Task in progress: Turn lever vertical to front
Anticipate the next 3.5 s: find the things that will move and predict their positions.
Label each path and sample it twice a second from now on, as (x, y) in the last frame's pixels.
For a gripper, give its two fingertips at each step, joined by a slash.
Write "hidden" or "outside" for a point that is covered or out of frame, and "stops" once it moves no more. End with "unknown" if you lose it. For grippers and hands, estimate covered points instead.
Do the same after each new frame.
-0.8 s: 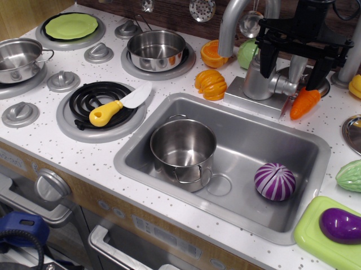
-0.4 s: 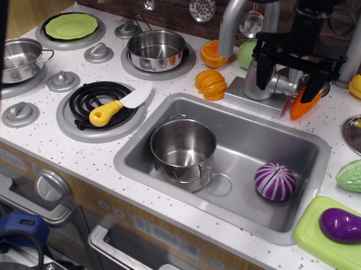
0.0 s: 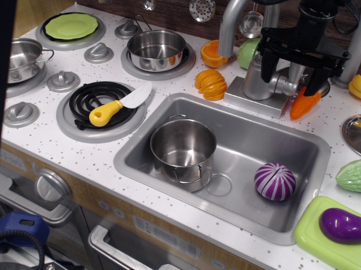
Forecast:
grey faucet lever: (296, 70) (296, 70) (296, 70) (296, 70) (293, 75) (291, 82) (289, 88) (287, 94)
black gripper: (266, 83)/(307, 96) (268, 75)/(307, 88) (275, 74)/(304, 86) (279, 75)/(302, 85) (279, 83)/(301, 90) (277, 93)/(298, 98) (275, 103)/(295, 107) (272, 113)/(292, 117)

